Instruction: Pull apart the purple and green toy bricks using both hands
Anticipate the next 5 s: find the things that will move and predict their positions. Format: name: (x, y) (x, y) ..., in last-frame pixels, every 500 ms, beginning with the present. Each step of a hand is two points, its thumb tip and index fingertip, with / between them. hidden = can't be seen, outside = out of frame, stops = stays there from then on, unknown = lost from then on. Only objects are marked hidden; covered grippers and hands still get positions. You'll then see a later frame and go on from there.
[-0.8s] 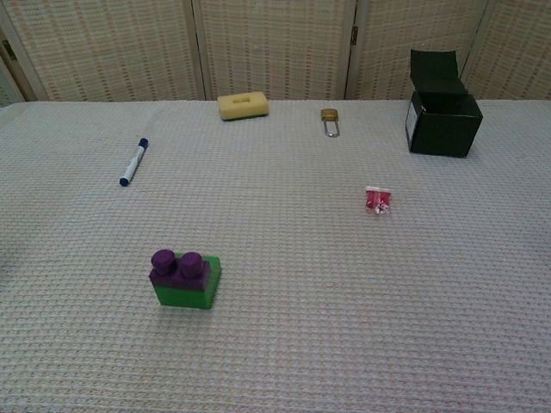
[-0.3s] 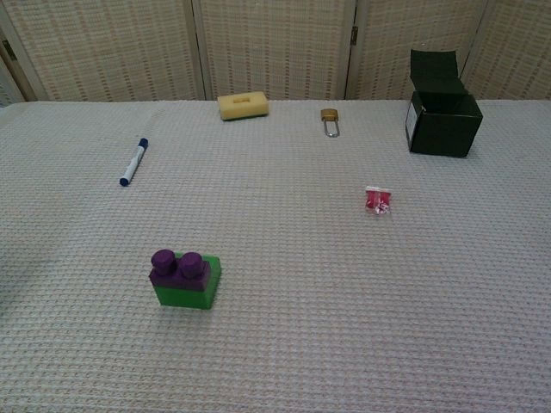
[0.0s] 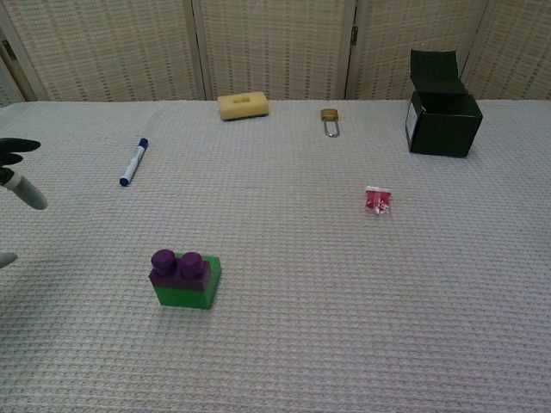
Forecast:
purple toy brick: (179, 270) (179, 270) (182, 268) (184, 267) (181, 263) (162, 227) (144, 177) (170, 142) (164, 126) (182, 129) (201, 140)
green toy brick: (188, 281) (188, 281) (190, 280) (191, 278) (190, 274) (176, 239) (164, 191) (186, 162) (181, 148) (199, 151) (218, 163)
left robot hand: (15, 256)/(44, 206) (120, 249)/(145, 205) (149, 268)/(169, 232) (166, 283)/(184, 249) (169, 281)/(185, 250) (154, 246)/(164, 215) (139, 200)/(143, 163) (164, 164)/(166, 131) (159, 149)/(160, 114) (176, 151)/(180, 118) (195, 163)/(198, 127)
right robot hand: outside outside outside outside outside outside (523, 211)/(485, 114) (387, 211)/(361, 132) (298, 203)/(292, 138) (253, 179)/(252, 116) (238, 179)/(240, 117)

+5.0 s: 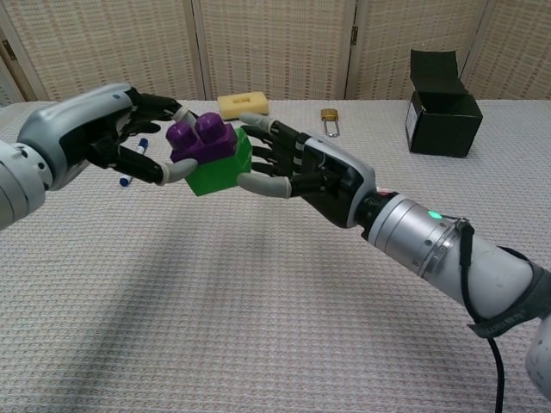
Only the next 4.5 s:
purple toy brick: (201, 140) (203, 139) (206, 138) (210, 136) (184, 120) (152, 112) (155, 173) (164, 215) (168, 241) (159, 267)
green toy brick: (218, 163) (222, 162) (224, 160) (227, 157) (246, 164) (270, 169) (345, 194) (394, 210) (398, 214) (393, 218)
left robot hand: (195, 163)/(198, 127) (199, 163)/(200, 127) (201, 162)/(203, 126) (204, 160)/(207, 124) (178, 143)/(181, 107) (146, 135)/(147, 99) (149, 192)/(155, 161) (155, 231)/(164, 205) (158, 242)/(170, 196) (151, 245)/(166, 169)
right robot hand: (238, 179)/(240, 117) (240, 174)/(242, 128) (242, 172)/(243, 128) (245, 169)/(245, 127) (264, 174)/(259, 131) (286, 180)/(276, 134) (358, 206)/(339, 162) (408, 222)/(380, 179) (432, 213)/(393, 153) (455, 197)/(405, 110)

